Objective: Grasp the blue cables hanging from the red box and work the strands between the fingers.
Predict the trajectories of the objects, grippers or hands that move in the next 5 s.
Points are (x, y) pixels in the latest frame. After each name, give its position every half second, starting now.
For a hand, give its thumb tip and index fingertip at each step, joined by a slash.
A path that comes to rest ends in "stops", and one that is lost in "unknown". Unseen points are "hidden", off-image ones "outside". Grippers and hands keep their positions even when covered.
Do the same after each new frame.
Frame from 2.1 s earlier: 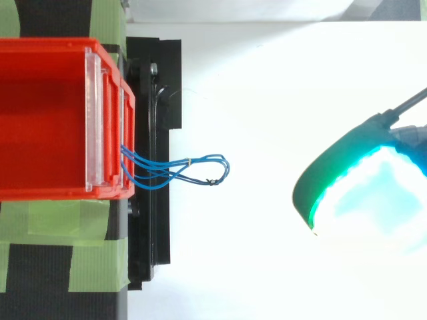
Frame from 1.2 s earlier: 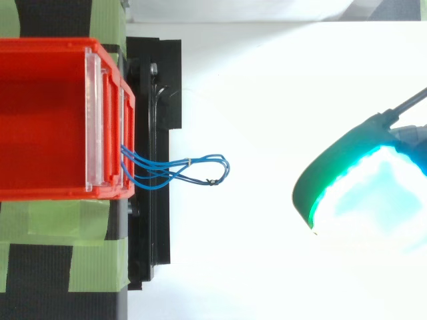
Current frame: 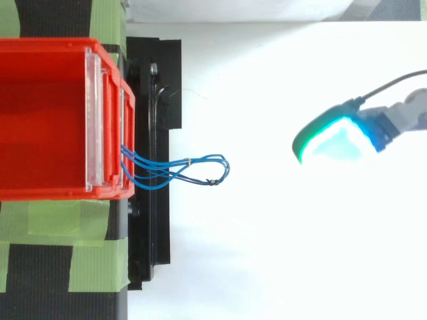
robot hand with glowing fingertips: (426, 233)/(310, 165) (426, 167)/(307, 90) (395, 160)/(280, 88) (364, 153)/(254, 86) (323, 151)/(224, 81) (281, 160)/(195, 81) (261, 198)/(179, 111) (243, 220)/(168, 133) (219, 232)/(151, 151) (205, 239)/(140, 163) (205, 238)/(140, 166)

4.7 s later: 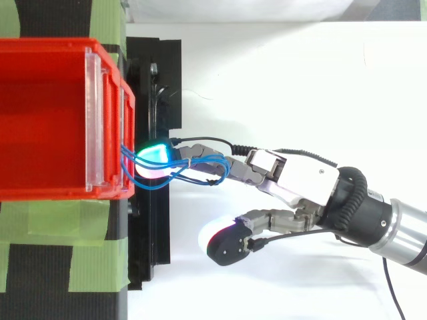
blue cable bundle: (177, 169) (177, 169) (177, 169) (177, 170) (177, 170) (177, 170) (177, 171) (177, 174) (176, 176) (176, 178) (176, 181)
robot hand with glowing fingertips: (204, 240)/(139, 167) (206, 237)/(141, 166) (208, 233)/(143, 165) (210, 220)/(147, 155) (222, 219)/(147, 151) (237, 220)/(146, 150) (241, 225)/(144, 151) (239, 232)/(142, 154) (237, 239)/(139, 157) (236, 239)/(137, 161) (233, 242)/(138, 169)

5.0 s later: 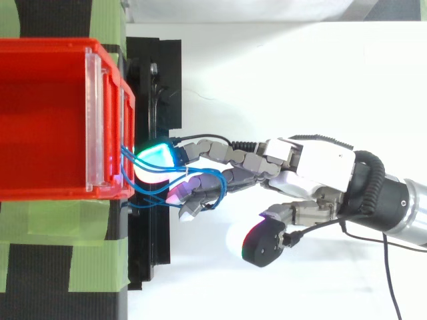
blue cable bundle: (176, 181) (179, 187) (186, 187) (189, 183) (191, 179) (190, 178) (189, 178) (190, 180) (193, 179) (197, 175) (200, 170)
robot hand with glowing fingertips: (233, 242)/(138, 169) (235, 244)/(137, 171) (231, 243)/(136, 171) (230, 243)/(136, 171) (227, 242)/(135, 171) (217, 235)/(133, 171) (212, 237)/(132, 172) (212, 240)/(131, 173) (216, 236)/(135, 174) (226, 226)/(145, 169) (232, 219)/(155, 162)

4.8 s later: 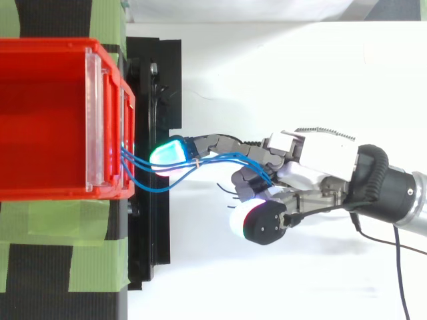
robot hand with glowing fingertips: (234, 219)/(153, 163) (230, 219)/(159, 161) (225, 218)/(166, 159) (223, 219)/(171, 158) (223, 221)/(173, 160) (223, 220)/(173, 160) (223, 220)/(174, 161) (223, 220)/(176, 164) (223, 220)/(178, 167) stops

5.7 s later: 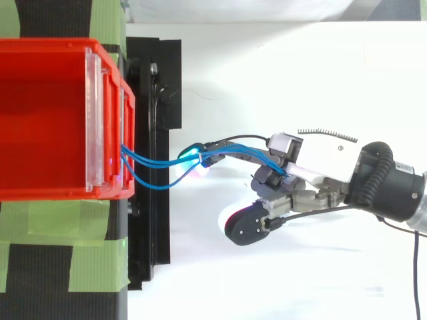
robot's hand: (268, 205) (268, 205) (268, 205) (268, 205) (268, 205) (268, 205) (268, 205) (268, 205) (214, 205) stops

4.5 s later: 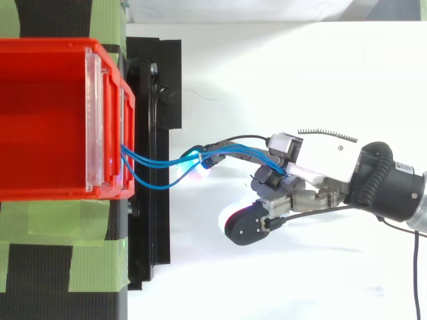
robot hand with glowing fingertips: (223, 219)/(183, 173) (223, 219)/(183, 173) (223, 219)/(183, 174) (223, 219)/(184, 175) (223, 219)/(184, 175) (223, 219)/(184, 175) (223, 219)/(184, 175) (223, 219)/(185, 176) (223, 219)/(185, 176) (223, 219)/(186, 179) (223, 219)/(189, 183)

